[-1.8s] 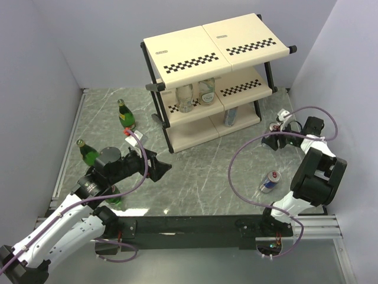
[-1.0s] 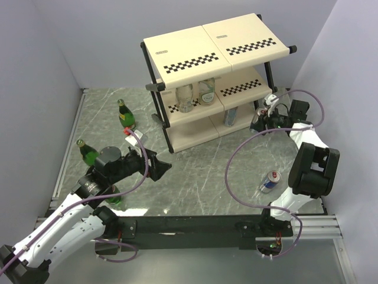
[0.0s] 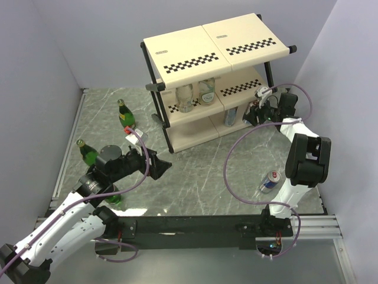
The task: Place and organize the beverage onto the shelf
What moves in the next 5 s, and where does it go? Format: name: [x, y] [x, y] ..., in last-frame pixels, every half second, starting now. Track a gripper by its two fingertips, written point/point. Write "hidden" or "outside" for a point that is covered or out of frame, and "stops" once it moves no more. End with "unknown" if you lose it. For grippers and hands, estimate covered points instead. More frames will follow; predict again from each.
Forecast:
blue and silver drink can: [250, 114] [250, 114] [250, 115] [248, 124] [244, 130] [231, 140] [223, 144] [221, 146] [216, 149] [213, 153] [214, 153]
robot's left gripper: [156, 153]/[171, 163] [156, 153]/[171, 163] [159, 151]/[173, 162] [184, 155]/[196, 169] [199, 151]/[210, 163] [210, 146]/[222, 160] [215, 145]/[228, 158] [219, 148]/[226, 155] [212, 156]/[219, 163] [209, 159]/[216, 167] [209, 159]/[216, 167]
robot's right gripper: [244, 117]/[251, 110] [244, 118]/[251, 111] [245, 121]/[251, 113] [244, 131]/[250, 123] [240, 140]/[245, 131] [224, 147]/[230, 139] [216, 150]/[223, 144] [215, 150]/[223, 144] [212, 151]/[221, 143] stops

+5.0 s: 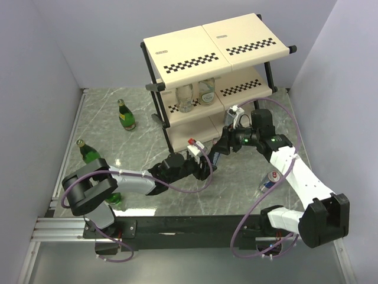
blue and silver drink can: [213, 154] [217, 148] [218, 147] [219, 146] [220, 146] [220, 146] [220, 146] [220, 147] [218, 149] [215, 150] [213, 148]
robot's left gripper: [209, 160]/[216, 167] [214, 147]/[225, 158] [215, 144]/[227, 154] [217, 145]/[227, 154] [217, 144]/[227, 153] [217, 143]/[227, 152] [218, 145]/[228, 153] [219, 145]/[228, 153] [219, 146]/[227, 154] [215, 151]/[223, 159] [210, 151]/[218, 158]
robot's right gripper: [212, 148]/[218, 144] [215, 146]/[222, 140] [216, 145]/[225, 139] [216, 145]/[225, 139] [216, 144]/[226, 138] [217, 143]/[226, 137] [218, 143]/[227, 136] [217, 143]/[227, 136] [217, 143]/[227, 137] [215, 144]/[227, 135] [232, 134]/[246, 125]

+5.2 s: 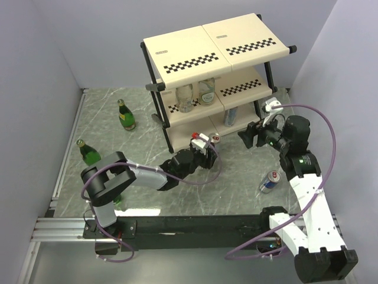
blue and silver drink can: [213, 147] [216, 134] [217, 125] [217, 122] [216, 119] [216, 119] [216, 119] [215, 121] stops
robot's left gripper: [209, 147]/[218, 153] [214, 131]/[224, 135] [213, 126]/[223, 128] [212, 121]/[223, 123] [212, 118]/[223, 120] [212, 118]/[223, 119] [213, 118]/[223, 119] [210, 122]/[220, 123] [207, 124]/[218, 125] stops
robot's right gripper: [238, 132]/[253, 124] [243, 130]/[259, 123] [247, 128]/[263, 122] [247, 128]/[263, 122] [248, 128]/[265, 122] stops

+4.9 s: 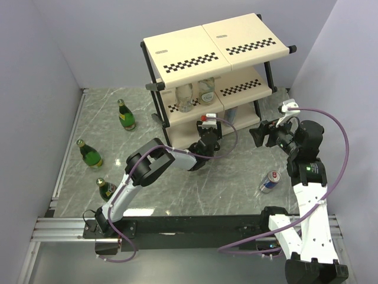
blue and silver drink can: [212, 121] [212, 121] hidden hidden hidden [180, 125] [179, 125] hidden hidden hidden [196, 121]
robot's left gripper: [206, 122]/[217, 122] [206, 122]/[216, 122] [204, 119]/[217, 119] [203, 117]/[215, 117] [202, 125]/[215, 125] [200, 135]/[218, 141] [177, 146]/[194, 151] [178, 151]/[194, 155] [191, 136]/[207, 139] [202, 128]/[216, 131] [201, 126]/[214, 129]
robot's right gripper: [251, 129]/[267, 123] [251, 129]/[268, 123] [252, 129]/[268, 124] [252, 129]/[268, 124] [252, 129]/[269, 124] [251, 131]/[267, 124] [246, 139]/[260, 129] stops

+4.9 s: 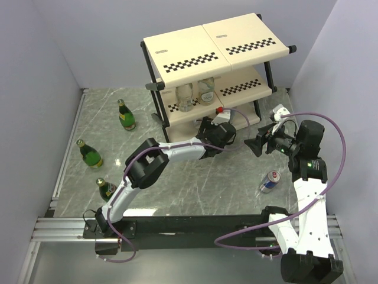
blue and silver drink can: [197, 121] [193, 121] [188, 121] [187, 121] hidden hidden hidden [197, 131] [201, 136] [202, 142] [202, 151]
robot's left gripper: [201, 126]/[214, 130] [196, 126]/[208, 130] [189, 126]/[200, 130] [183, 124]/[192, 129] [183, 123]/[192, 127] [184, 122]/[191, 126] [188, 127]/[195, 131] [197, 136]/[204, 140] [197, 147]/[205, 151] [196, 154]/[205, 157] [193, 161]/[203, 164]

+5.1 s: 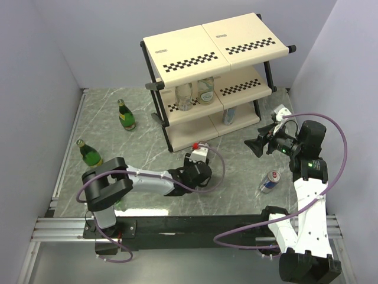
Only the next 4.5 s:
blue and silver drink can: [201, 154] [207, 157] [208, 157] [203, 161] [203, 162] [211, 163] [217, 158] [218, 157] stops
robot's left gripper: [193, 164]/[202, 167] [191, 175]/[201, 178] [200, 147]/[216, 151] [195, 157]/[208, 162] [195, 163]/[206, 166] [203, 166]/[212, 172] [212, 160]/[221, 169] [211, 158]/[220, 167] [213, 158]/[222, 166] [217, 154]/[226, 163]
robot's right gripper: [245, 140]/[258, 129] [245, 141]/[257, 130] [245, 141]/[257, 130] [245, 141]/[257, 130] [245, 141]/[257, 130] [238, 147]/[246, 138] [220, 152]/[228, 147] [218, 150]/[223, 148] [217, 151]/[224, 146] [219, 151]/[226, 144]

